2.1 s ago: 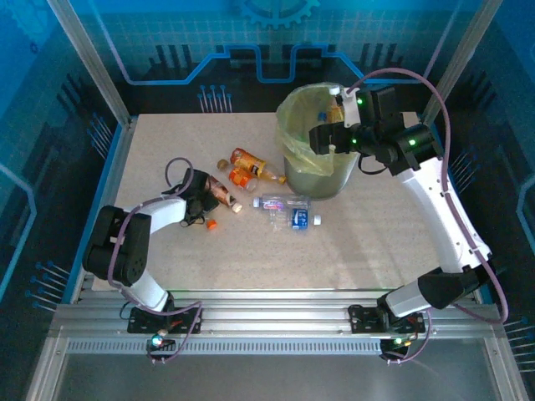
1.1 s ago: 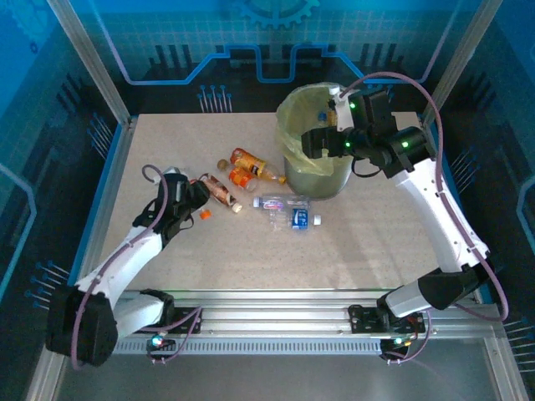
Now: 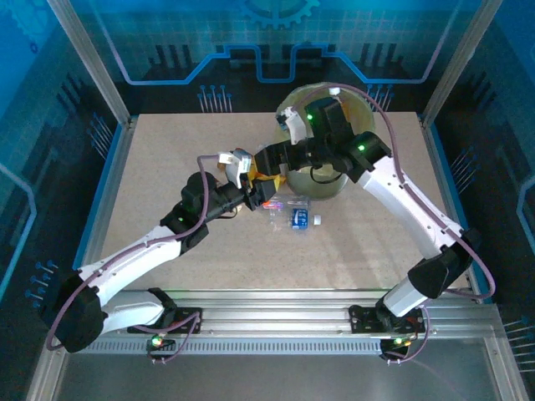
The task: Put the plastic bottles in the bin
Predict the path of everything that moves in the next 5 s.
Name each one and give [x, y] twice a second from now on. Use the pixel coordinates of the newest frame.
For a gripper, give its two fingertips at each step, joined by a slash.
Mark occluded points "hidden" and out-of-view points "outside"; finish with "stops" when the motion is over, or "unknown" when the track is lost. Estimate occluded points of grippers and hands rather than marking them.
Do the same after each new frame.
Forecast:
clear bottle with orange cap: [252, 176] [253, 176] [296, 119] [326, 116] [340, 123] [340, 131] [340, 134] stops
robot's left gripper: [267, 169]/[278, 176] [266, 166]/[284, 179] [252, 163]/[274, 179] [230, 172]/[256, 184] [227, 174]/[254, 184] [225, 174]/[253, 183] [223, 175]/[251, 183] [200, 187]/[227, 180] [197, 194]/[222, 179] [203, 198]/[227, 184] [205, 202]/[227, 190]
robot's right gripper: [256, 163]/[279, 155] [256, 161]/[267, 158] [280, 114]/[296, 107] [317, 91]/[335, 85] [325, 107]/[342, 100] [314, 124]/[341, 114] [312, 122]/[342, 112] [325, 131]/[360, 124] [330, 149]/[364, 146] stops

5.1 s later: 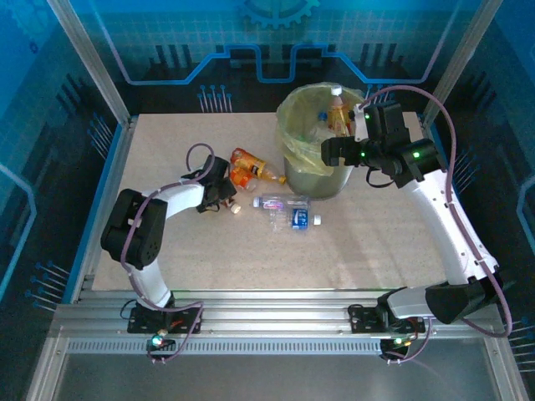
brown coffee bottle with cream cap: [220, 192] [217, 194] [212, 194] [237, 155] [271, 106] [294, 85] [303, 106] [309, 121] [305, 118] stops
robot's left gripper: [205, 202]/[226, 191] [209, 201]/[222, 193] [205, 202]/[217, 195] [207, 171]/[219, 165] [254, 101]/[267, 99] [301, 86]/[311, 85] [308, 108]/[321, 106] [303, 107]/[321, 106] [286, 87]/[314, 93] [272, 101]/[303, 108] [205, 135]/[239, 130]
robot's right gripper: [328, 150]/[361, 147] [328, 150]/[361, 147] [326, 150]/[360, 147] [327, 152]/[361, 150] [340, 158]/[375, 158] [348, 161]/[383, 163] [351, 163]/[387, 166] [351, 163]/[387, 166] [348, 164]/[383, 167] [332, 173]/[366, 170] [289, 217]/[316, 196]

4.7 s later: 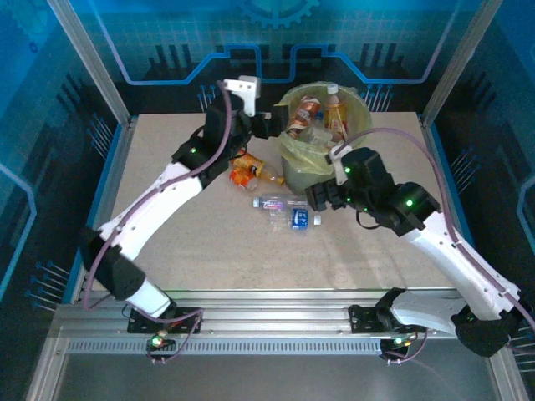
clear bottle with blue label: [293, 220] [293, 220] [293, 220] [294, 222] [294, 228] [294, 234] [294, 190] [293, 134] [329, 101] [338, 117] [343, 122]
robot's left gripper: [248, 102]/[282, 107] [170, 165]/[200, 151] [148, 188]/[173, 168] [148, 189]/[172, 169] [148, 190]/[172, 169] [148, 190]/[172, 169] [147, 191]/[172, 169] [149, 190]/[174, 170] [157, 189]/[183, 171] [162, 185]/[188, 167] [166, 184]/[191, 167]
robot's right gripper: [313, 189]/[345, 176] [281, 235]/[302, 209] [279, 239]/[293, 212] [283, 232]/[294, 205] [282, 236]/[291, 212] [284, 246]/[293, 225] [273, 236]/[280, 221] [270, 145]/[286, 130] [318, 94]/[337, 89] [328, 110]/[347, 110] [329, 119]/[361, 119]

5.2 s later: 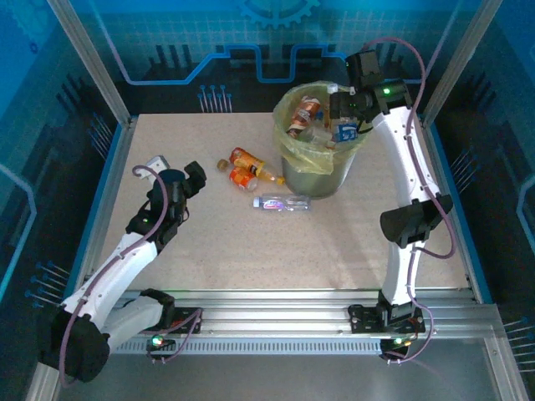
orange-label NFC bottle: [239, 176] [239, 176] [239, 176] [239, 176] [239, 176] [239, 176] [234, 177] [229, 171] [240, 137] [252, 103] [286, 104]
robot's left gripper: [166, 184]/[192, 167] [166, 184]/[192, 167] [171, 183]/[197, 166] [193, 180]/[217, 164] [214, 183]/[235, 165] [222, 181]/[241, 163] [225, 184]/[240, 170] [222, 192]/[236, 179] [213, 180]/[225, 171] [239, 127]/[255, 120] [294, 98]/[310, 96]
robot's right gripper: [339, 110]/[370, 109] [351, 111]/[366, 110] [340, 115]/[363, 113] [336, 116]/[371, 112] [333, 146]/[369, 141] [337, 153]/[373, 150] [336, 153]/[372, 150] [336, 154]/[371, 152] [340, 155]/[376, 154] [351, 159]/[388, 160] [356, 161]/[393, 164]

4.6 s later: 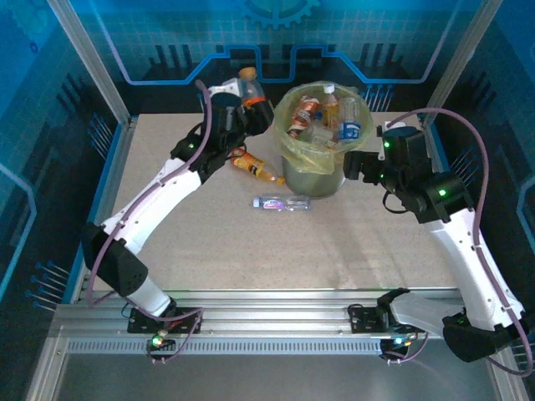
orange-label NFC bottle: [253, 99] [291, 104] [329, 110] [329, 117] stops
clear bottle with purple label: [283, 202] [283, 202] [283, 202] [283, 202] [283, 202] [283, 202] hidden [283, 202] [282, 203] [280, 209] [271, 188]
robot's left gripper: [250, 113]/[266, 108] [304, 100]/[320, 98] [317, 114]/[336, 113] [315, 115]/[339, 113] [284, 98]/[315, 97] [188, 137]/[214, 122] [151, 169]/[173, 147] [141, 178]/[161, 154] [138, 181]/[157, 156] stops
robot's right gripper: [353, 159]/[390, 160] [356, 161]/[394, 164] [359, 160]/[396, 164] [359, 160]/[396, 164] [336, 169]/[372, 164] [284, 198]/[311, 176] [269, 223]/[286, 195] [268, 219]/[277, 191] [268, 215]/[276, 189] [271, 217]/[276, 200] [262, 212]/[266, 200]

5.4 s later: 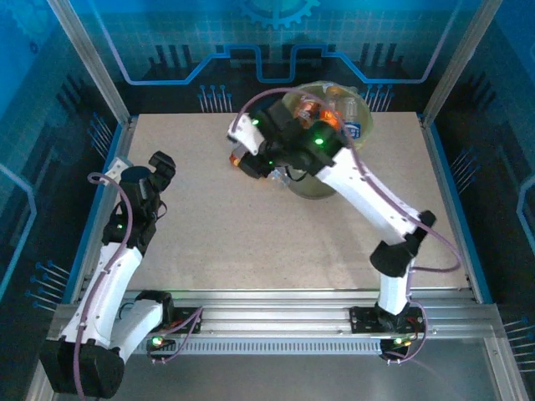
clear bottle with purple label: [262, 165] [305, 94] [305, 102] [305, 108] [306, 114] stops
robot's left gripper: [141, 182]/[160, 157] [151, 181]/[170, 158] [159, 178]/[177, 156] [162, 177]/[181, 155] [164, 175]/[182, 154] [175, 169]/[195, 149] [217, 166]/[238, 149] [232, 166]/[252, 149] [236, 171]/[256, 154] [238, 175]/[256, 159] [243, 171]/[252, 163]
robot's right gripper: [245, 164]/[254, 151] [292, 84]/[306, 81] [297, 90]/[309, 91] [297, 107]/[310, 109] [300, 105]/[325, 107] [299, 98]/[331, 97] [312, 118]/[347, 115] [328, 140]/[364, 138] [328, 143]/[364, 141] stops

